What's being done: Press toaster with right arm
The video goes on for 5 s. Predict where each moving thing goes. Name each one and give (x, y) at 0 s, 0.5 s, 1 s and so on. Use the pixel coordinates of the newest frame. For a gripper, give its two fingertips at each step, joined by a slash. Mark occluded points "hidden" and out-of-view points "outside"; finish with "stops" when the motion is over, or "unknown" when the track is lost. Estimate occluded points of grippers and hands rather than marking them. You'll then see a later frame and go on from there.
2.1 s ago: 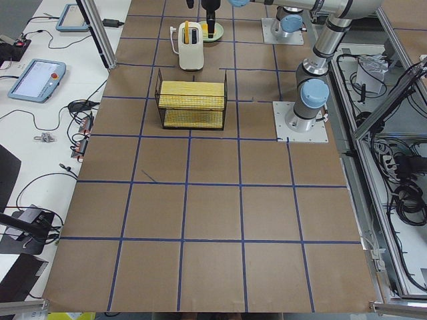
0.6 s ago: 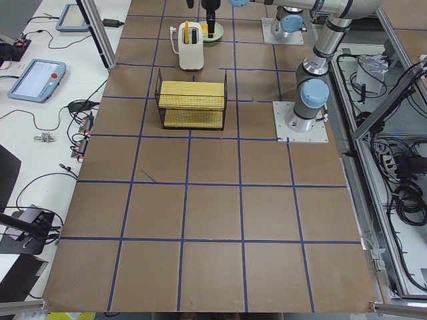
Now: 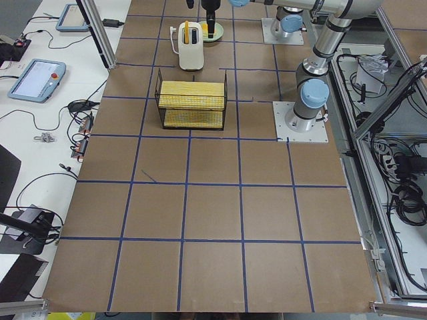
robot's right gripper: outside outside outside outside outside outside (199, 2)/outside (196, 6)/(194, 5) (197, 10)/(196, 10) (195, 11)/(194, 11) (197, 17)/(196, 17)

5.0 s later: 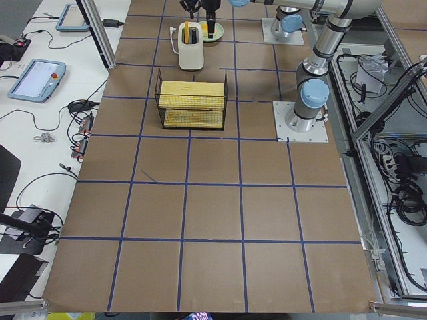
robot's right gripper: (196, 17)/(195, 17) (198, 19)/(197, 19) (201, 20)/(200, 20) (201, 21)/(199, 21) (198, 25)/(197, 25) (200, 27)/(198, 27) (201, 28)/(198, 28) (201, 29)/(199, 30) stops

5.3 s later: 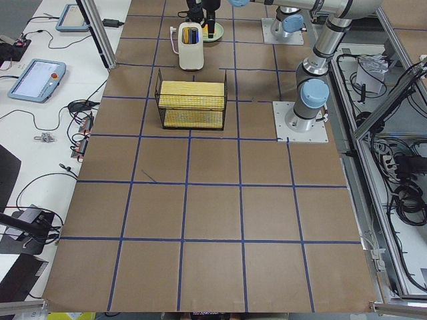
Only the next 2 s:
robot's right gripper: (202, 30)/(199, 30) (202, 21)/(198, 20) (214, 5)/(201, 2) outside outside

